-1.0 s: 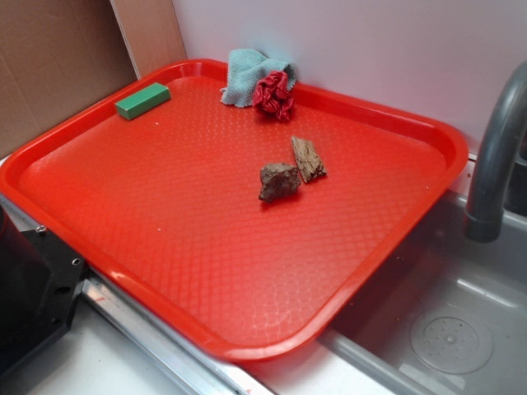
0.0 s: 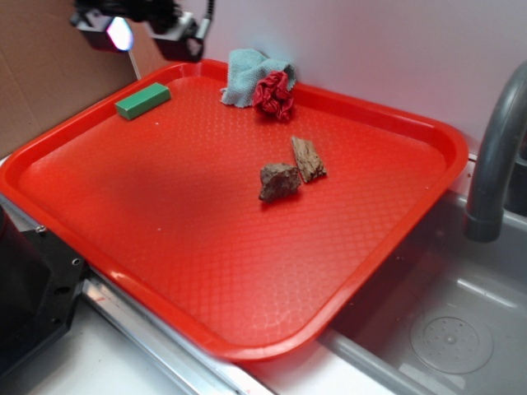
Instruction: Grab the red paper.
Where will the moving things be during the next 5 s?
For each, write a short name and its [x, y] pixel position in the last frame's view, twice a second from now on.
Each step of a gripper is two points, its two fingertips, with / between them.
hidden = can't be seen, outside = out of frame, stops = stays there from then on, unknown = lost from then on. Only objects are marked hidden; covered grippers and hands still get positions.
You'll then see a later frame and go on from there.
crumpled red paper: [273, 96] [273, 96] [273, 96] [273, 96] [273, 96] [275, 95] [273, 94] [265, 90] [262, 89] [256, 78] [249, 59]
robot's right gripper: [138, 46]/[195, 52] [157, 51]/[213, 55] [202, 60]/[257, 62] [235, 102]/[284, 109] [256, 107]/[280, 113] [250, 92]/[263, 95] [256, 85]/[282, 90] [252, 84]/[298, 95] [235, 77]/[281, 89] [260, 90]/[304, 101] [254, 72]/[287, 78]

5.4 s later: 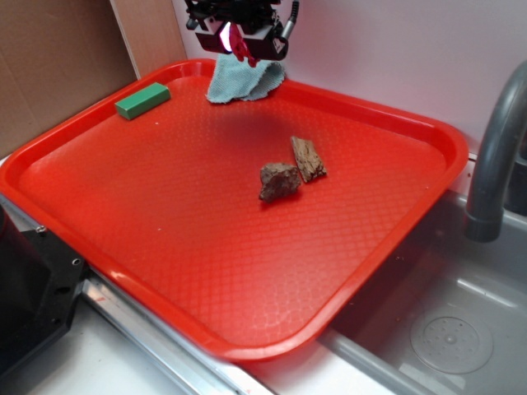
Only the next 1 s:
crumpled red paper: [243, 44] [263, 51] [258, 28]
robot's right gripper: [246, 45]/[279, 48] [256, 48]/[294, 57] [273, 46]/[311, 50]

